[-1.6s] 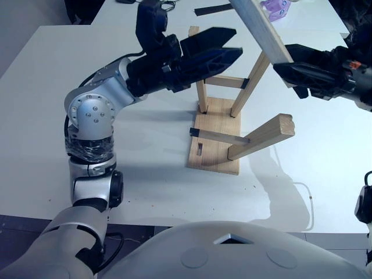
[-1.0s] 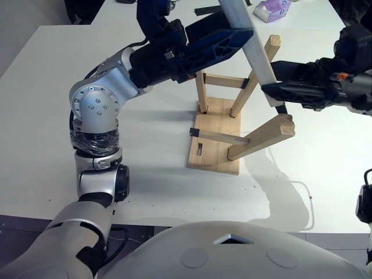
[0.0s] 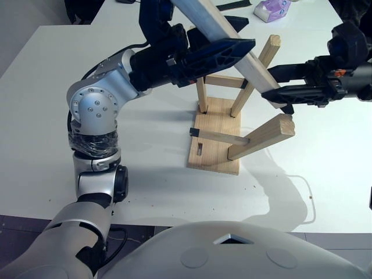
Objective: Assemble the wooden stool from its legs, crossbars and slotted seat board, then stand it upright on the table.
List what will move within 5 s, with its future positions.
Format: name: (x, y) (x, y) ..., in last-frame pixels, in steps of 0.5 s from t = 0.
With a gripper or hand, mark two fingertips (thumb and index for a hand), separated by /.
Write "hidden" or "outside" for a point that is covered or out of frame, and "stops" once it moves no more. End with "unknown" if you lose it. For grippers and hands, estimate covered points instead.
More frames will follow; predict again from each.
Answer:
wooden stool leg: (225, 44) (223, 45) (222, 45) (223, 42) (216, 29) (182, 35) (151, 67) (155, 98) (167, 117) (172, 122) (176, 128)
left gripper: (256, 42)/(249, 21) (253, 45)/(247, 26) (249, 45)/(245, 30) (242, 34)/(237, 21) (223, 7)/(217, 0) (187, 20)/(182, 15) (167, 70)/(165, 53) (173, 105)/(170, 86) (184, 123)/(179, 104) (189, 130)/(185, 110) (193, 138)/(190, 118)
right gripper: (261, 95)/(266, 70) (261, 97)/(266, 72) (260, 100)/(264, 73) (256, 100)/(260, 71) (269, 90)/(275, 61) (284, 99)/(292, 73) (289, 120)/(296, 94) (291, 129)/(297, 103) (291, 134)/(294, 106) (287, 143)/(291, 113) (283, 151)/(290, 121)

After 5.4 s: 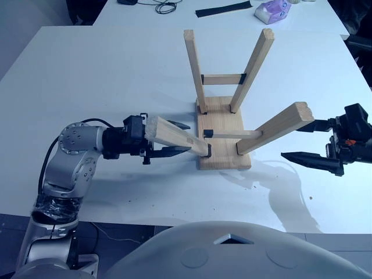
wooden stool leg: (177, 137) (178, 127) (183, 121) (187, 116) (189, 117) (191, 115) (194, 113) (190, 114) (185, 116) (181, 117) (182, 115)
wooden stool frame with seat board: (237, 106) (237, 104) (238, 104) (238, 103) (237, 104) (235, 102) (235, 99) (233, 100) (229, 100) (227, 101) (226, 100)
left gripper: (192, 148)/(191, 128) (191, 138)/(189, 119) (193, 132)/(193, 115) (195, 127)/(196, 111) (196, 130)/(198, 113) (198, 128)/(200, 111) (201, 125)/(202, 110) (199, 135)/(199, 119) (195, 148)/(195, 132) (190, 155)/(187, 138) (174, 134)/(166, 119)
right gripper: (281, 154)/(291, 127) (276, 158)/(286, 131) (269, 160)/(280, 134) (263, 159)/(276, 134) (258, 159)/(273, 135) (256, 155)/(271, 131) (256, 149)/(271, 127) (252, 150)/(268, 128) (248, 152)/(263, 129) (247, 153)/(262, 129) (256, 150)/(271, 126)
human hand: outside outside outside outside outside (336, 5)/(330, 8) (348, 2)/(342, 5) outside outside outside outside

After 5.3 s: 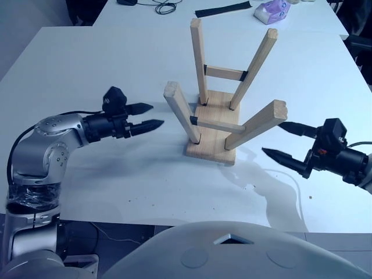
wooden stool leg: (183, 113) (183, 113) (184, 113) (186, 113) (186, 111) (186, 110) (191, 113) (196, 117) stops
wooden stool frame with seat board: (226, 100) (226, 100) (227, 102) (229, 104) (230, 105) (230, 106) (233, 107) (237, 108) (238, 108) (238, 105) (237, 100)
left gripper: (164, 121)/(153, 107) (159, 57)/(146, 51) (192, 56)/(179, 50) (224, 55)/(213, 48) (209, 75)/(197, 65) (182, 101)/(169, 86) (190, 111)/(179, 93) (193, 113)/(184, 94) (193, 112)/(184, 92) (194, 114)/(186, 93) (191, 112)/(182, 93)
right gripper: (262, 148)/(277, 124) (280, 101)/(294, 87) (268, 104)/(284, 90) (255, 106)/(275, 93) (252, 123)/(273, 109) (251, 144)/(273, 128) (253, 132)/(276, 120) (269, 117)/(291, 113) (271, 143)/(293, 131) (247, 160)/(271, 138) (251, 138)/(274, 118)

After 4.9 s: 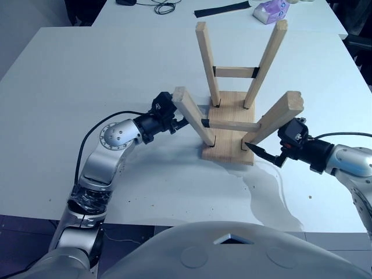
wooden stool leg: (194, 116) (200, 116) (205, 117) (208, 117) (204, 119) (199, 120) (196, 121) (196, 121) (195, 122) (191, 120) (185, 116)
wooden stool frame with seat board: (237, 100) (238, 99) (240, 98) (241, 98) (240, 105) (240, 112) (240, 115) (240, 115) (238, 113) (233, 109) (226, 104)
left gripper: (194, 115)/(185, 95) (180, 102)/(170, 87) (167, 88)/(155, 80) (158, 83)/(146, 79) (169, 113)/(160, 107) (181, 143)/(173, 135) (190, 153)/(184, 142) (202, 157)/(197, 146) (210, 163)/(205, 152) (203, 160)/(199, 150) (191, 148)/(187, 139)
right gripper: (244, 142)/(267, 121) (277, 119)/(304, 104) (310, 95)/(342, 88) (331, 80)/(366, 77) (307, 94)/(338, 87) (283, 109)/(310, 98) (275, 111)/(301, 98) (280, 109)/(303, 95) (274, 94)/(298, 78) (259, 103)/(273, 83) (244, 134)/(243, 108)

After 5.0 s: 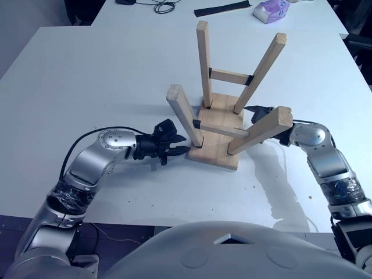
wooden stool leg: (185, 116) (185, 113) (183, 106) (181, 97) (177, 100) (177, 101) (179, 100) (187, 91) (182, 95) stops
wooden stool frame with seat board: (226, 104) (229, 109) (231, 115) (229, 112) (227, 113) (226, 115) (228, 115) (229, 121) (225, 127) stops
left gripper: (191, 148)/(187, 139) (196, 149)/(191, 139) (198, 144)/(193, 133) (196, 134)/(191, 124) (182, 132)/(177, 121) (169, 151)/(167, 145) (173, 163)/(172, 157) (179, 140)/(176, 135) (161, 141)/(159, 138) (154, 152)/(153, 150) (168, 171)/(168, 169)
right gripper: (245, 134)/(244, 108) (235, 142)/(234, 116) (224, 149)/(224, 123) (214, 149)/(215, 122) (223, 155)/(229, 124) (270, 161)/(278, 144) (269, 123)/(283, 108) (262, 145)/(270, 126) (264, 157)/(273, 141) (263, 167)/(274, 154) (258, 173)/(270, 162)

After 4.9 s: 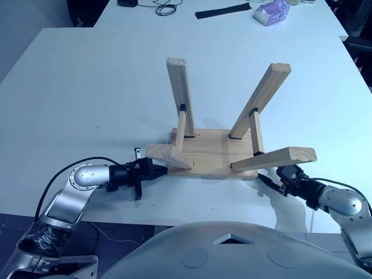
wooden stool leg: (181, 97) (183, 96) (182, 95) (185, 96) (180, 122) (181, 133) (182, 133) (182, 133) (185, 132) (189, 132) (192, 130)
wooden stool frame with seat board: (223, 130) (224, 125) (223, 120) (223, 119) (215, 129) (211, 133) (208, 134) (208, 134) (212, 134) (217, 135) (221, 134)
left gripper: (168, 171)/(167, 169) (169, 172)/(169, 170) (167, 169)/(166, 166) (162, 162)/(161, 159) (158, 167)/(157, 164) (151, 163)/(151, 159) (147, 170)/(145, 159) (152, 176)/(149, 161) (160, 179)/(158, 164) (164, 178)/(162, 163) (166, 175)/(165, 160)
right gripper: (257, 174)/(271, 161) (260, 172)/(265, 166) (266, 166)/(266, 163) (270, 169)/(271, 165) (274, 165)/(275, 162) (271, 168)/(271, 164) (267, 176)/(271, 168) (256, 187)/(261, 175) (244, 186)/(248, 174) stops

